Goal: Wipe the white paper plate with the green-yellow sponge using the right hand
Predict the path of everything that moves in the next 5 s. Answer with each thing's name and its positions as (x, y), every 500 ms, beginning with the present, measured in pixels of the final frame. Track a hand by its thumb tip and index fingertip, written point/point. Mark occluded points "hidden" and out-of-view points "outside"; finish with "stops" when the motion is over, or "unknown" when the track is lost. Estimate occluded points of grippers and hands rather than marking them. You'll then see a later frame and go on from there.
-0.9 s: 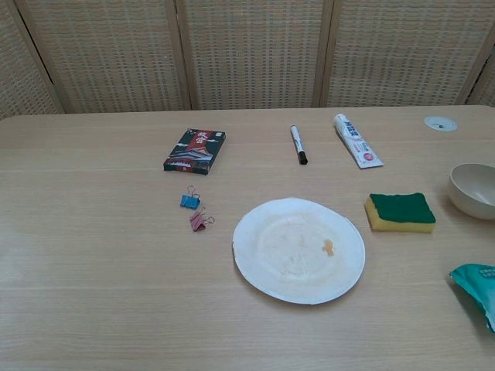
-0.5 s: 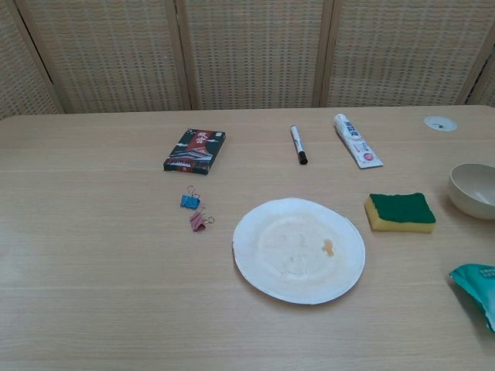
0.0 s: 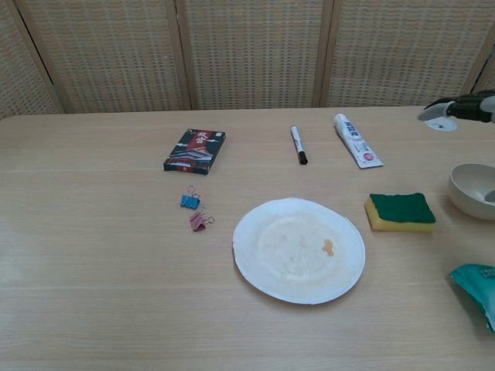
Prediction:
green-yellow sponge: (400, 213) (400, 213) (400, 213) (403, 212) (360, 199) (304, 230) (303, 230) (316, 238) (321, 227) (328, 233) (327, 238)
white paper plate: (299, 250) (299, 250) (299, 250) (299, 250) (299, 250) (299, 250) (301, 250) (311, 249) (312, 248) (313, 248) (309, 250)
right robot hand: (485, 199)/(418, 117) (422, 221)/(366, 161) (406, 235)/(357, 186) (394, 227)/(370, 202) (350, 213)/(327, 182) (294, 243)/(269, 213) (293, 244)/(270, 216) (305, 252)/(285, 225) (310, 239)/(291, 214) (316, 246)/(297, 222) (314, 248)/(296, 227)

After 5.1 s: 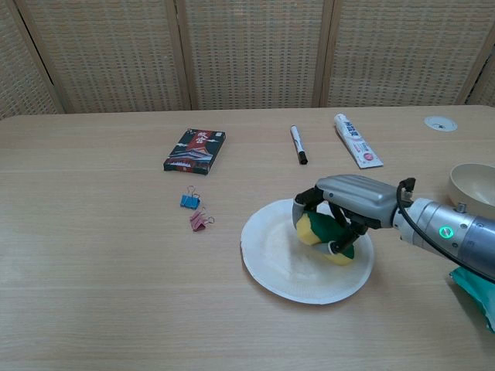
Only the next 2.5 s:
green-yellow sponge: (326, 237) (316, 231) (317, 242) (313, 207) (329, 170) (334, 189)
right robot hand: (312, 247)/(295, 226) (301, 240)/(288, 220) (303, 254)/(288, 230) (297, 216)/(286, 199) (318, 179)/(301, 158) (343, 195)/(307, 146)

